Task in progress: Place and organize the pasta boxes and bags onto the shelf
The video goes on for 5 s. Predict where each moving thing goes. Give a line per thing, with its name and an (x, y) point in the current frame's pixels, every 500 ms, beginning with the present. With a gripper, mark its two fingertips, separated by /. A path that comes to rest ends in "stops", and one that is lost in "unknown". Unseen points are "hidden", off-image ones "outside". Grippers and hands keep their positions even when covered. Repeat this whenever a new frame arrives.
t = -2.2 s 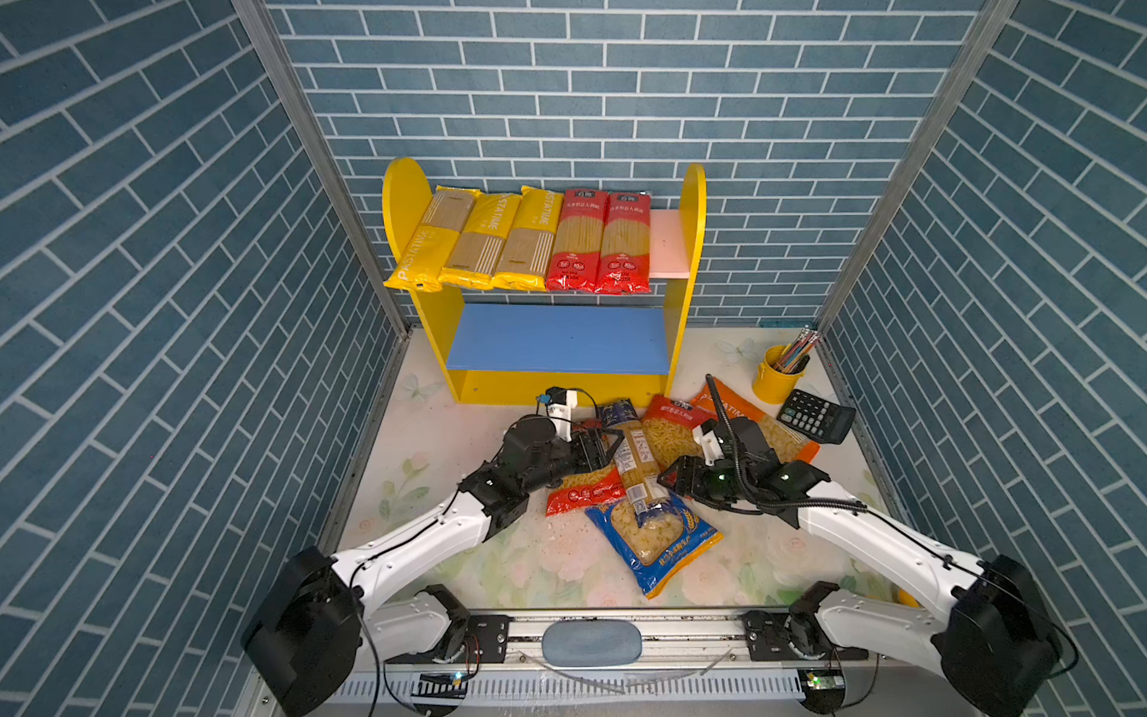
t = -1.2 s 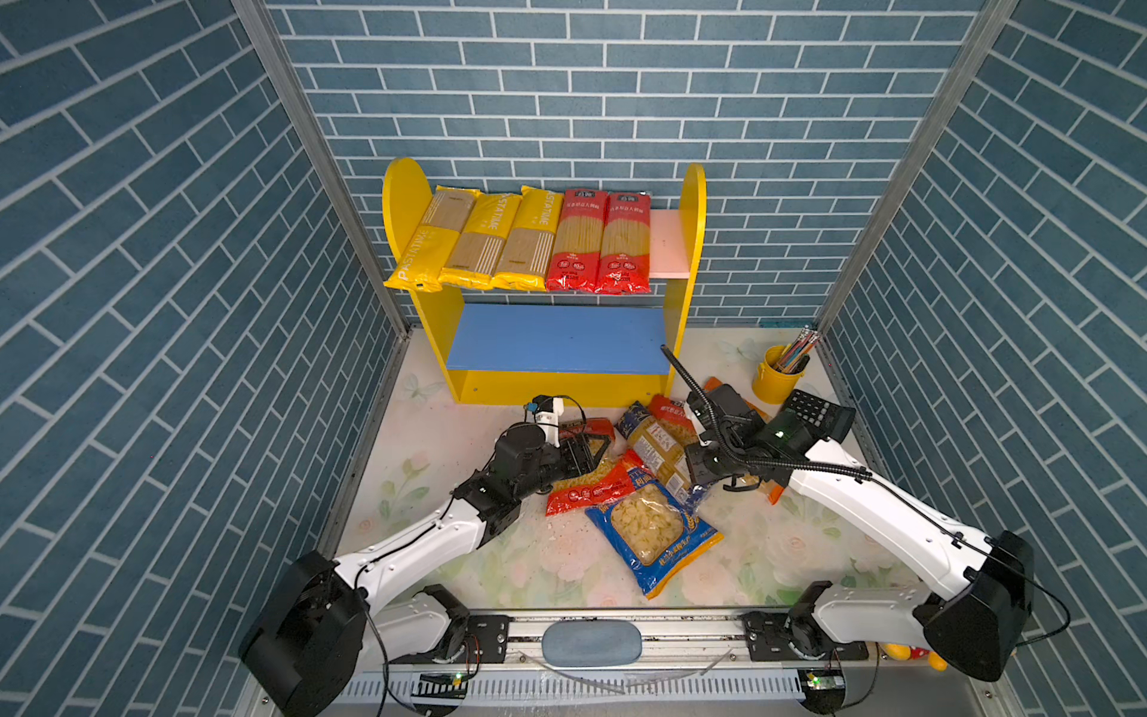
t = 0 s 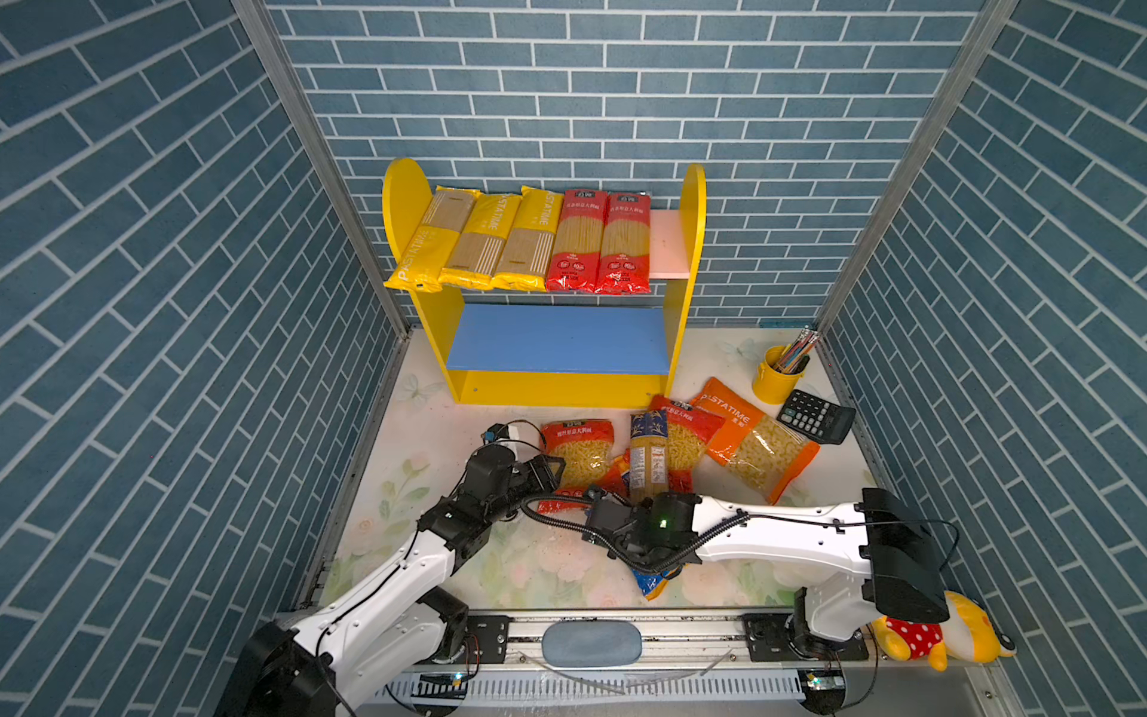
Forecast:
blue and yellow spaghetti pack: (649, 475) (649, 475) (647, 475) (669, 475) (698, 494) (713, 504) (712, 505) (704, 501) (703, 498) (677, 468) (651, 434)
robot's left gripper: (543, 474)/(565, 462) (572, 472)/(599, 464) (604, 480)/(628, 475) (594, 462)/(618, 457) (576, 470)/(600, 464) (614, 468)/(641, 467) (669, 487)/(694, 488) (674, 461)/(690, 459) (666, 447)/(686, 447) (633, 474)/(662, 473) (651, 460)/(665, 461)
robot's right gripper: (632, 533)/(641, 519) (659, 489)/(677, 488) (647, 490)/(665, 496) (668, 487)/(673, 488) (666, 487)/(684, 479) (702, 479)/(725, 484) (702, 482)/(725, 493) (691, 476)/(700, 481) (698, 475)/(702, 478) (670, 439)/(672, 442) (646, 414)/(648, 416)

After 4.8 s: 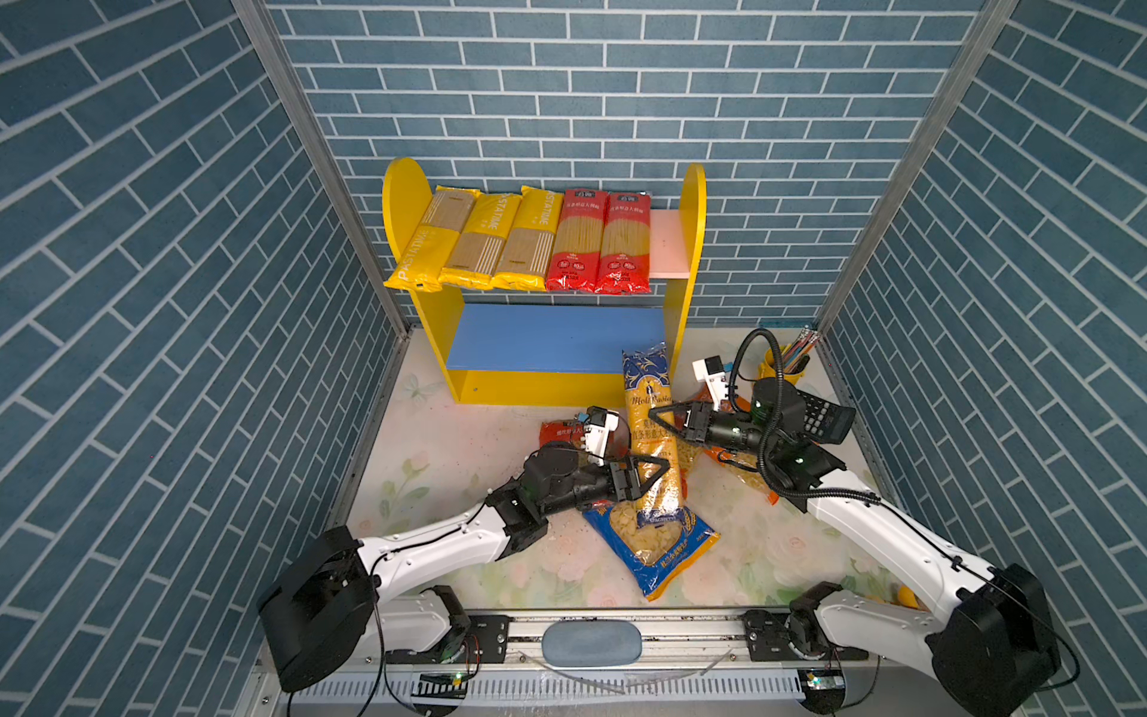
blue and yellow spaghetti pack: (652, 436) (649, 432) (647, 429) (645, 425) (639, 416) (647, 407) (656, 371) (636, 319) (629, 314) (646, 293) (656, 263)
robot's left gripper: (647, 464)/(668, 465) (654, 455)/(661, 456) (655, 452)/(660, 453) (652, 438)/(658, 440) (644, 438)/(650, 439) (656, 432)/(663, 434) (666, 397)/(675, 400) (651, 347)/(659, 347) (646, 335)/(652, 334) (660, 312)/(668, 309) (635, 275)/(652, 261)
robot's right gripper: (650, 413)/(652, 415) (646, 410)/(648, 412) (652, 401)/(658, 406) (660, 416)/(667, 420) (666, 428)/(672, 428) (662, 445)/(665, 442) (665, 440)/(662, 433) (650, 382)/(646, 378) (651, 365)/(647, 364) (662, 339)/(661, 340) (666, 305)/(665, 309)

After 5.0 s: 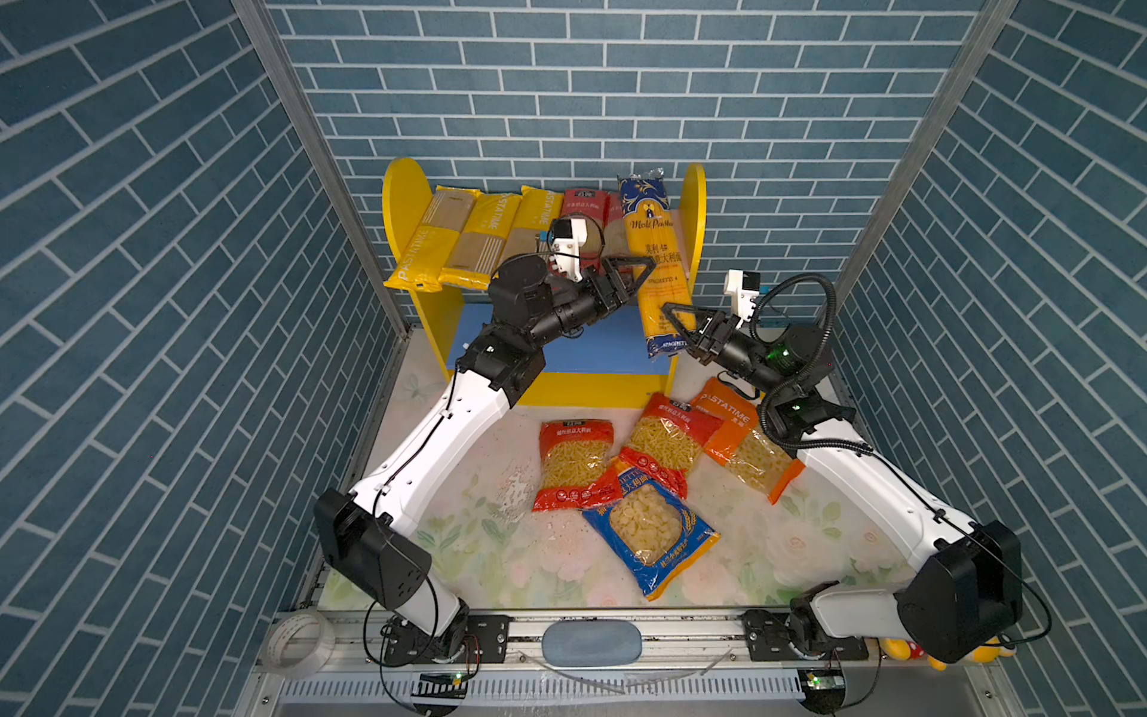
blue and yellow spaghetti pack: (656, 263) (662, 251) (665, 244) stops
robot's left gripper: (635, 275)/(652, 261) (599, 287)/(617, 278) (592, 325)/(610, 316) (604, 342)/(624, 335) (593, 353)/(616, 353) (593, 393)/(623, 400) (548, 462)/(583, 460) (519, 497)/(549, 481) (533, 493)/(558, 478) (529, 480)/(554, 465) (530, 483)/(557, 468)
robot's right gripper: (666, 305)/(665, 309) (671, 279)/(671, 285) (670, 249)/(672, 268) (680, 273)/(681, 283) (675, 271)/(678, 287) (688, 336)/(693, 348) (641, 421)/(652, 430) (602, 471)/(620, 479) (595, 465)/(601, 468) (598, 459)/(598, 460) (625, 470)/(635, 475)

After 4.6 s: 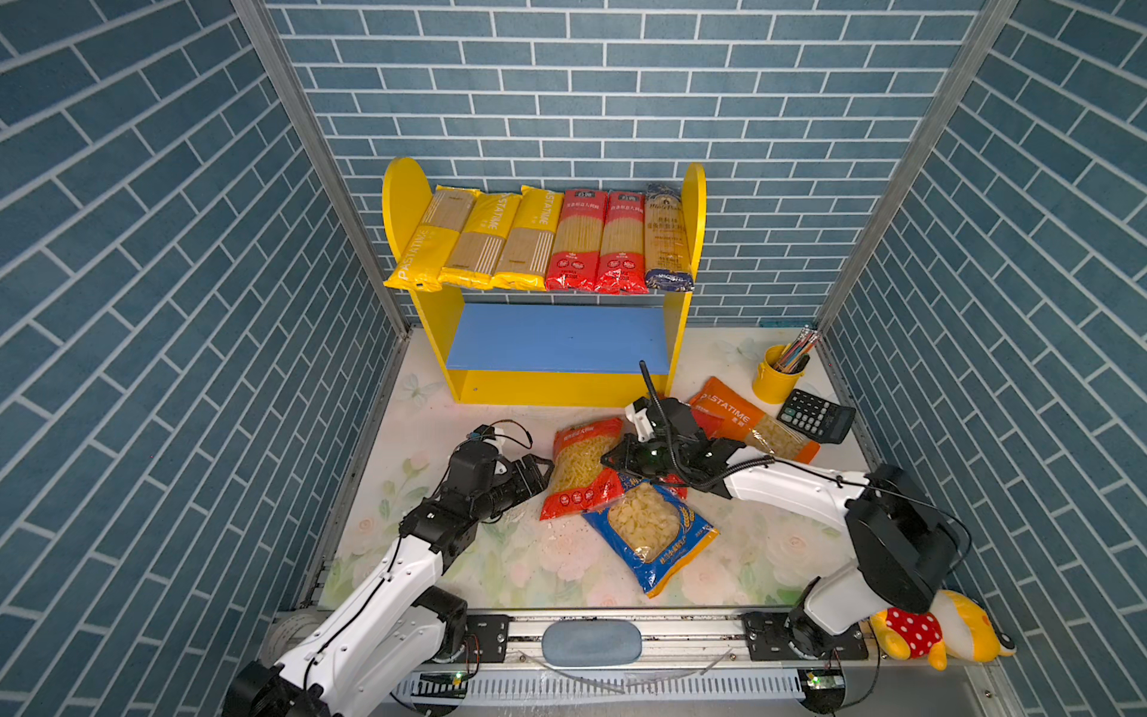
red macaroni bag: (584, 466) (579, 468) (574, 470) (570, 471) (568, 468) (563, 466) (561, 468) (549, 464) stops
robot's left gripper: (527, 480)/(553, 465) (533, 481)/(560, 466) (524, 476)/(554, 460) (527, 484)/(553, 467) (529, 481)/(555, 464) (522, 477)/(548, 459) (511, 490)/(537, 470) (507, 485)/(534, 466) (532, 477)/(565, 468) (621, 472)/(655, 473) (627, 477)/(661, 478)
robot's right gripper: (603, 460)/(603, 460) (633, 459)/(646, 466) (602, 460)/(622, 468) (585, 458)/(602, 468) (583, 460)/(594, 467) (578, 457)/(581, 459) (574, 458)/(584, 465) (559, 457)/(566, 462) (630, 444)/(645, 451) (774, 456)/(797, 484) (775, 470)/(790, 493)

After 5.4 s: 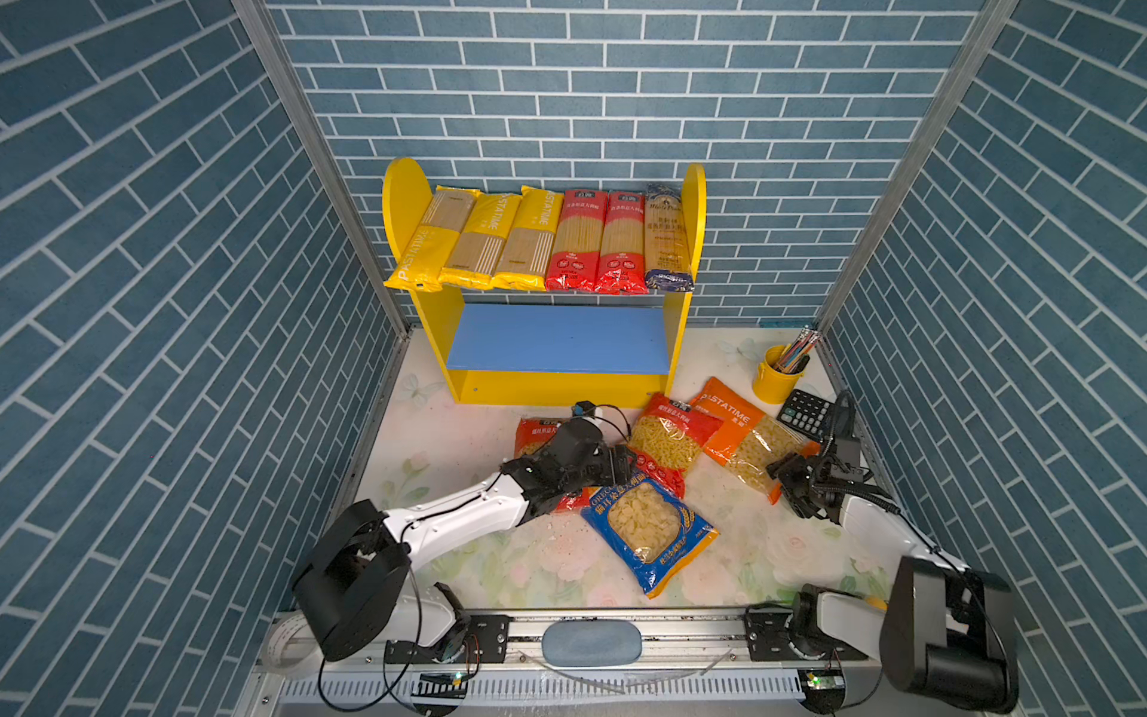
red macaroni bag: (550, 464) (548, 464) (548, 462) (546, 453) (545, 439) (545, 398) (538, 362) (534, 353) (509, 342) (499, 341) (491, 339)
robot's left gripper: (601, 459)/(635, 458) (486, 480)/(523, 461) (496, 514)/(523, 492) (519, 489)/(526, 483) (517, 468)/(518, 467) (510, 428)/(512, 427) (507, 389)/(509, 389) (501, 372)/(503, 371) (470, 349)/(472, 348) (458, 351)/(460, 350) (452, 355)/(459, 351)
robot's right gripper: (767, 468)/(783, 492) (649, 452)/(677, 459) (561, 451)/(588, 457) (558, 441)/(564, 443) (556, 421)/(558, 422) (560, 381)/(562, 382) (551, 344)/(553, 344) (564, 367)/(579, 375) (551, 379)/(564, 388) (518, 389)/(527, 396) (493, 365)/(500, 371)

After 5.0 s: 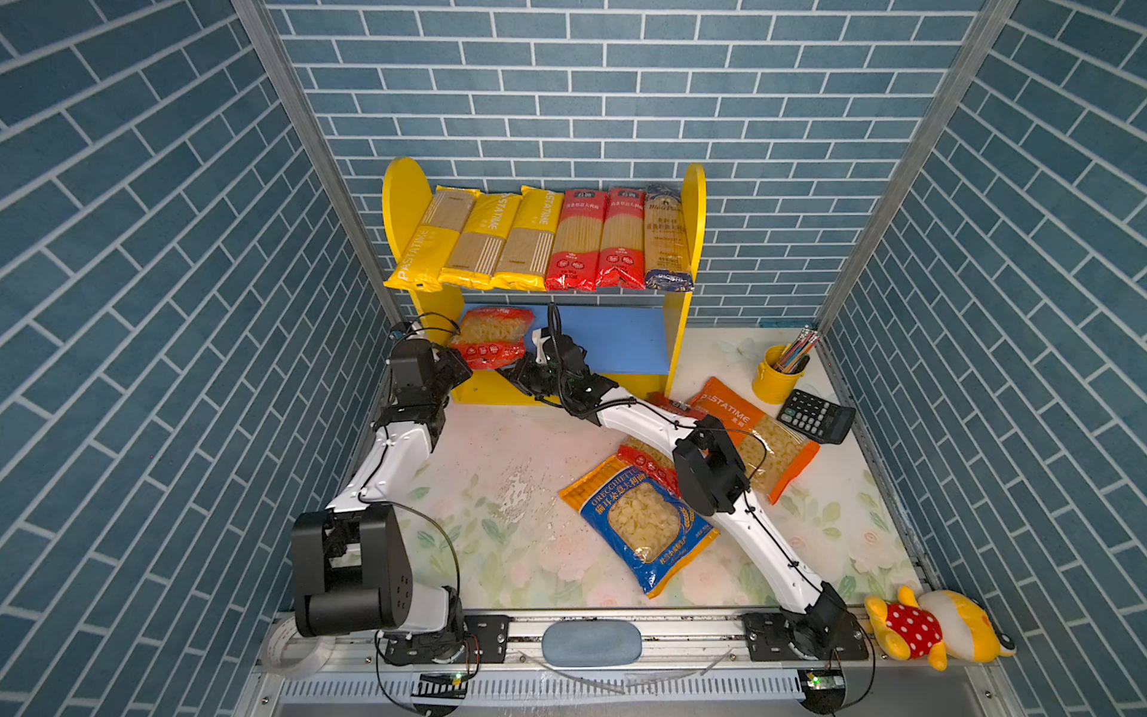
red fusilli bag: (665, 443) (665, 443) (665, 443) (665, 443) (664, 443) (664, 443) (666, 443) (647, 437) (622, 443) (620, 459) (620, 454)
robot's left gripper: (452, 356)/(459, 351) (457, 361)/(464, 357) (444, 365)/(466, 350) (438, 375)/(465, 359) (508, 437)/(540, 430) (599, 448)/(631, 449) (597, 449)/(629, 448) (570, 422)/(603, 417) (522, 431)/(553, 418) (530, 474)/(559, 460) (559, 489)/(583, 475)
robot's right gripper: (495, 366)/(501, 372) (512, 383)/(520, 389) (530, 394)/(537, 401) (543, 409)/(550, 416) (637, 442)/(650, 450) (682, 448)/(706, 468) (678, 440)/(687, 448) (679, 426)/(684, 429) (624, 421)/(627, 422) (645, 458)/(659, 468) (632, 466)/(650, 478)

